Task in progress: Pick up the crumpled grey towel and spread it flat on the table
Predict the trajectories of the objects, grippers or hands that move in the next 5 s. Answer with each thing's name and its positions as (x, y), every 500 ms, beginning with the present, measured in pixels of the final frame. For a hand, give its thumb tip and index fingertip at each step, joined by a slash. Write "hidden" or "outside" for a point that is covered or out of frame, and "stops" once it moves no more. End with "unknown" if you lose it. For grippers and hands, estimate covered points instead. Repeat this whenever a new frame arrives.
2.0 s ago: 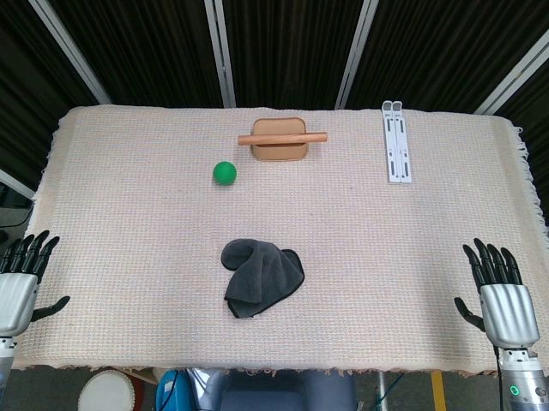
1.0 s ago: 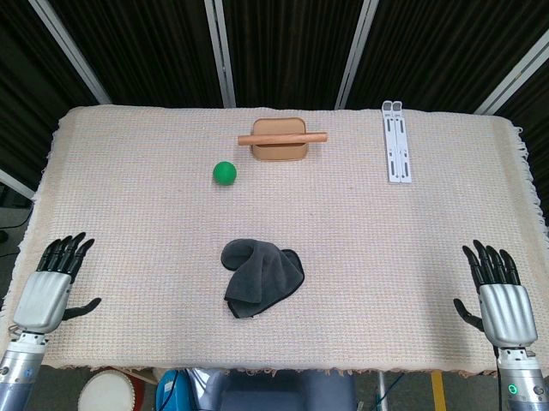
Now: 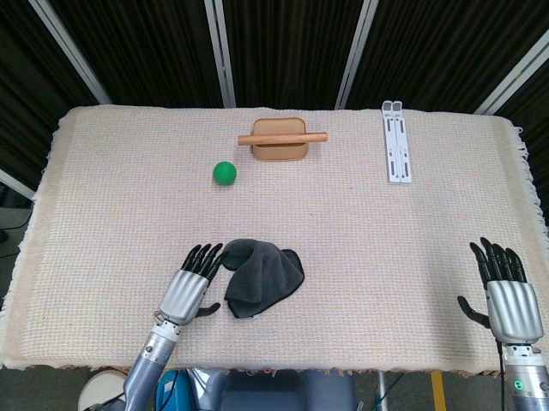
grey towel: (262, 277) (262, 277) (262, 261) (259, 259) stops
left robot hand: (220, 304)/(228, 252) (241, 301)/(251, 250) (232, 279)/(240, 229) (218, 265)/(224, 241) (211, 258)/(213, 241) (212, 263)/(213, 243) (212, 268)/(211, 252) (221, 266)/(220, 252) (221, 265)/(222, 253) (225, 266)/(226, 253) (221, 254)/(221, 247)
right robot hand: (458, 296)/(471, 242) (455, 299)/(467, 244) (454, 300)/(466, 246) (454, 300)/(466, 246) (451, 300)/(462, 246) (449, 302)/(460, 248) (447, 302)/(458, 248) stops

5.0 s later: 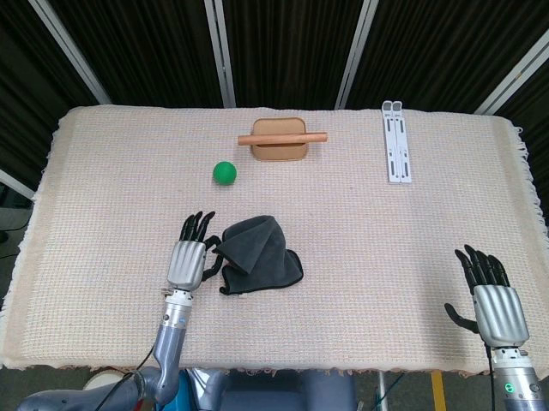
grey towel: (259, 256) (258, 256) (267, 245) (298, 217) (296, 195) (235, 206) (293, 231) (298, 218) (297, 205) (330, 218) (354, 219)
left robot hand: (221, 254)/(221, 247) (232, 226)/(232, 218) (262, 205)/(263, 198) (312, 178)/(313, 171) (282, 155)/(285, 147) (261, 168)/(264, 161) (312, 203)/(315, 196) (321, 179)/(322, 173) (310, 168)/(311, 161) (357, 183)/(358, 177) (372, 183)/(373, 176)
right robot hand: (445, 304)/(456, 250) (442, 303)/(453, 248) (423, 297)/(438, 242) (394, 283)/(408, 227) (396, 275)/(412, 222) (399, 277)/(414, 223) (407, 274)/(424, 221) (402, 276)/(418, 224) (392, 279)/(406, 227) (370, 280)/(383, 229) (352, 284)/(368, 234)

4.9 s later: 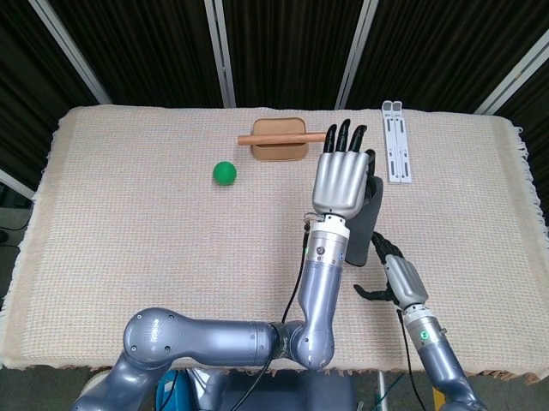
grey towel: (353, 219) (357, 217) (351, 216) (350, 217) (359, 221) (353, 217) (341, 205) (325, 188) (274, 182) (287, 201) (315, 219)
left robot hand: (371, 181)/(371, 174) (377, 190)/(379, 183) (369, 185)/(371, 179) (377, 195)/(378, 189) (392, 211)/(394, 204) (376, 188)/(377, 181) (359, 164)/(359, 157) (341, 146)/(343, 139) (264, 136)/(266, 129) (299, 170)/(301, 163) (336, 193)/(338, 186)
right robot hand: (354, 285)/(370, 235) (345, 278)/(361, 229) (335, 274)/(352, 227) (331, 273)/(347, 226) (338, 269)/(352, 223) (340, 265)/(358, 218) (342, 263)/(362, 215) (341, 263)/(359, 214) (347, 262)/(366, 214) (357, 259)/(376, 212) (362, 259)/(382, 213)

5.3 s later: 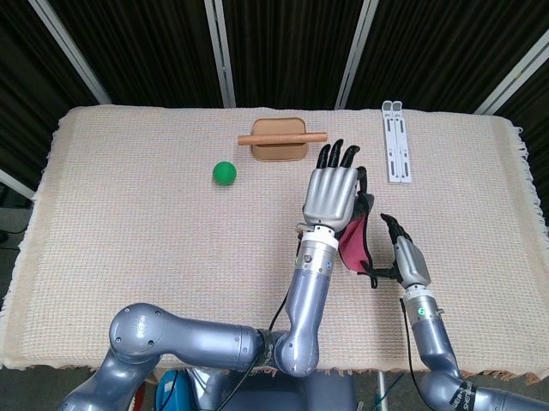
grey towel: (346, 228) (342, 226) (335, 221) (317, 209) (296, 191) (297, 183) (299, 189) (298, 220) (294, 244) (293, 265) (293, 271)
left robot hand: (361, 197)/(363, 191) (355, 194)/(356, 188) (342, 189)/(343, 183) (301, 179)/(302, 173) (255, 165)/(256, 158) (252, 151)/(253, 144) (248, 176)/(248, 170) (235, 234)/(235, 227) (226, 274)/(226, 268) (220, 302)/(220, 297) (225, 314)/(225, 309)
right robot hand: (361, 262)/(381, 214) (359, 266)/(369, 237) (365, 261)/(367, 254) (369, 237)/(371, 230) (365, 200)/(368, 193) (358, 169)/(363, 161) (359, 192)/(362, 183) (365, 242)/(367, 235) (371, 278)/(374, 271) (374, 305)/(377, 299) (371, 313)/(375, 307)

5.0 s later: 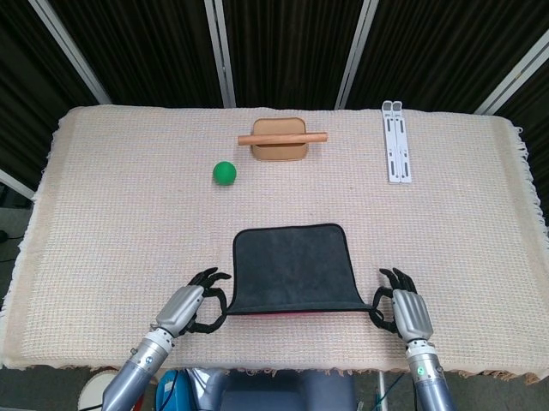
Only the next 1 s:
grey towel: (293, 271) (298, 282) (300, 287)
left robot hand: (225, 314)/(225, 309) (222, 329)/(229, 307) (198, 320)/(206, 280)
right robot hand: (371, 313)/(375, 307) (372, 323)/(374, 303) (389, 319)/(397, 275)

